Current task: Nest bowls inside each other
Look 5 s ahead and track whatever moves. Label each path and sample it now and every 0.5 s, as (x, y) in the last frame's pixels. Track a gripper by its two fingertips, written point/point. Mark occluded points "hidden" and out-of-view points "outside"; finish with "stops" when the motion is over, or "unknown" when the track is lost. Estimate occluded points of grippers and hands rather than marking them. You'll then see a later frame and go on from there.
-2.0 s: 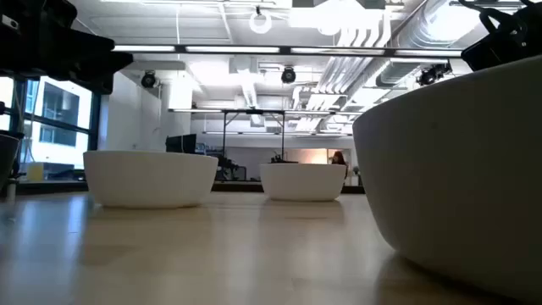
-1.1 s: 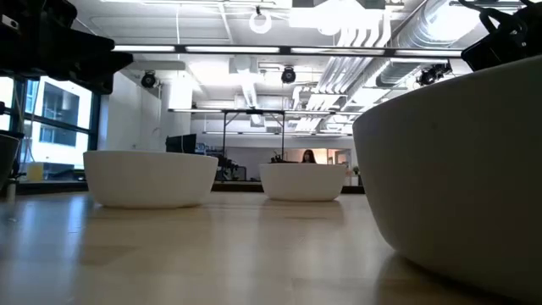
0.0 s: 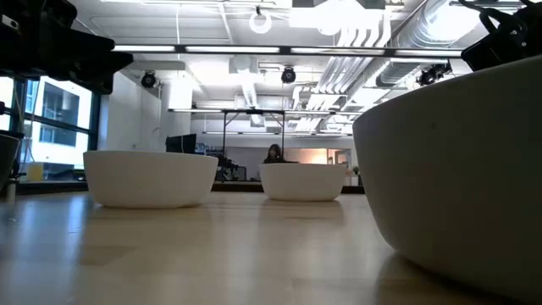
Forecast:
robot's left gripper: (130, 57)/(114, 46) (130, 57)/(114, 46) (131, 56)/(114, 44) (130, 50)/(114, 30) (132, 45)/(116, 29) (132, 49)/(116, 39) (127, 16)/(110, 2) (143, 47)/(135, 37) (147, 56)/(142, 49) (147, 56)/(142, 49) (145, 51)/(138, 44)
robot's right gripper: (429, 130)/(415, 134) (429, 130)/(415, 134) (427, 125)/(413, 129) (420, 92)/(409, 109) (419, 89)/(407, 103) (418, 93)/(406, 103) (410, 82)/(403, 93) (431, 59)/(442, 67) (440, 81)/(454, 83) (433, 90)/(446, 93) (404, 77)/(414, 83)

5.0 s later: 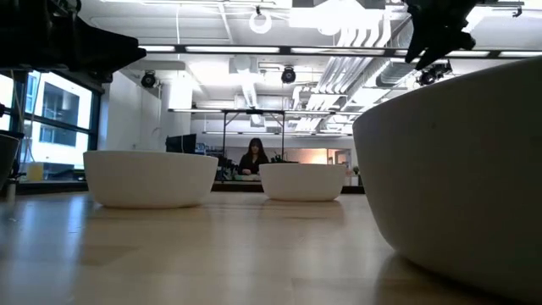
robot's left gripper: (145, 51)/(138, 44) (145, 52)/(138, 43) (146, 55)/(138, 47) (146, 60)/(138, 51) (145, 72)/(138, 65) (145, 74)/(138, 66) stops
robot's right gripper: (404, 77)/(414, 83) (451, 109)/(468, 107) (450, 133)/(457, 129) (444, 140)/(458, 136) (474, 171)/(492, 166) (481, 184)/(501, 181) (474, 185)/(494, 183) (481, 184)/(486, 184) (477, 184)/(477, 184) (467, 184)/(468, 184) (450, 169)/(450, 169)

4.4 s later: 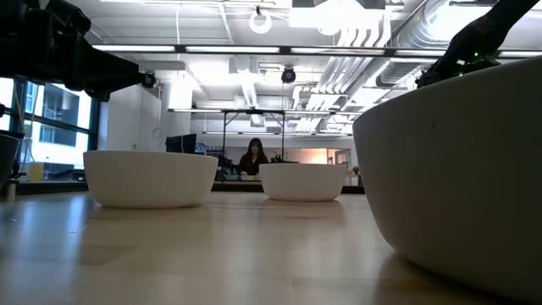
robot's right gripper: (470, 184)/(470, 184) (456, 178)/(456, 178) (435, 144)/(435, 144) (440, 155)/(440, 155) (432, 153)/(432, 153) (431, 139)/(431, 139) (467, 147)/(467, 147) (472, 161)/(477, 160) (476, 169)/(483, 168) (476, 180)/(482, 179) (479, 180)/(485, 179)

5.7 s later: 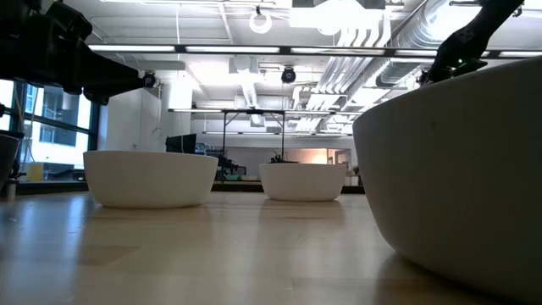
gray bowl: hidden hidden hidden hidden hidden hidden hidden hidden (376, 115) (335, 116) (307, 128)
robot's right gripper: (483, 180)/(489, 179) (484, 182)/(490, 181) (482, 192)/(488, 191) (484, 189)/(487, 189) (475, 186)/(475, 186) (468, 184)/(468, 184) (460, 174)/(460, 174) (448, 163)/(448, 163) (404, 125)/(404, 125) (363, 129)/(363, 129) (337, 137)/(337, 137)

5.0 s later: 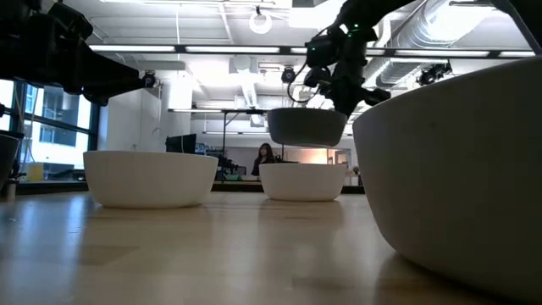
gray bowl: (307, 127) (306, 141) (304, 152) (301, 166) (297, 174) (296, 170) (302, 168) stops
robot's left gripper: (145, 83)/(138, 75) (145, 83)/(138, 75) (145, 83)/(138, 75) (144, 83)/(137, 75) (144, 82)/(137, 74) (144, 82)/(137, 74) (144, 83)/(137, 74) (145, 89)/(139, 81) (147, 98)/(150, 97) (125, 82)/(138, 77) (144, 80)/(156, 76)
robot's right gripper: (339, 137)/(339, 137) (340, 149)/(340, 149) (335, 153)/(335, 153) (335, 174)/(335, 174) (329, 174)/(329, 174) (329, 174)/(329, 174) (331, 177)/(336, 178) (337, 147)/(345, 149) (328, 59)/(330, 65) (324, 0)/(324, 6) outside/(327, 5)

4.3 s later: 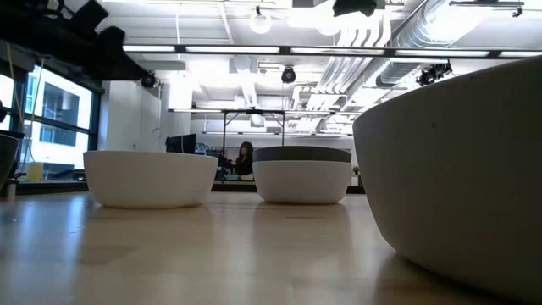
robot's left gripper: (140, 78)/(149, 77) (136, 78)/(149, 71) (155, 99)/(165, 98) (142, 128)/(149, 129) (139, 148)/(144, 150) (140, 158)/(146, 160) (138, 165)/(143, 167) (134, 165)/(139, 167) (137, 166)/(138, 166) (139, 166)/(139, 166) (161, 144)/(161, 144)
robot's right gripper: (329, 23)/(329, 29) outside (338, 1)/(335, 8) outside outside outside outside outside outside outside outside

